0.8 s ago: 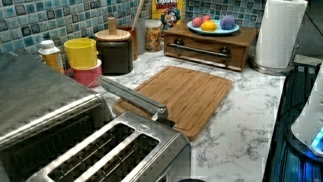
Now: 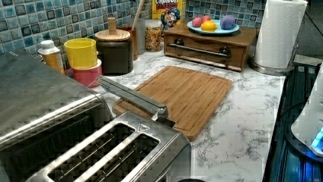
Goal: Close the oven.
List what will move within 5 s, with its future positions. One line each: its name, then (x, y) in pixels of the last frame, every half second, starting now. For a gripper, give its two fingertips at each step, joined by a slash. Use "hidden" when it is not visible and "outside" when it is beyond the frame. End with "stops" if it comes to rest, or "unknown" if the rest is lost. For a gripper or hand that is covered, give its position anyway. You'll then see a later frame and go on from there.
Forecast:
glass oven door with metal handle: (117, 105) (117, 105) (117, 105) (117, 105) (117, 105) (117, 105) (117, 105) (117, 105) (116, 103) (115, 100) (113, 96)
black robot gripper: outside (138, 33)/(136, 31) (142, 52)/(140, 50) (141, 65)/(138, 63) (139, 77)/(136, 75) (139, 89)/(137, 87) (138, 96)/(136, 94) (136, 99)/(134, 97) (134, 95)/(131, 93) (131, 91)/(128, 89) (127, 84)/(125, 82)

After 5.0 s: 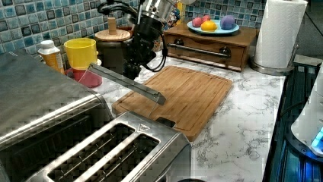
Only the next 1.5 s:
glass oven door with metal handle: (113, 96) (105, 91) (88, 87) (80, 86)
black robot gripper: (127, 84)/(125, 82) (111, 73)/(108, 71) (84, 70)/(81, 68) (63, 62)/(60, 61)

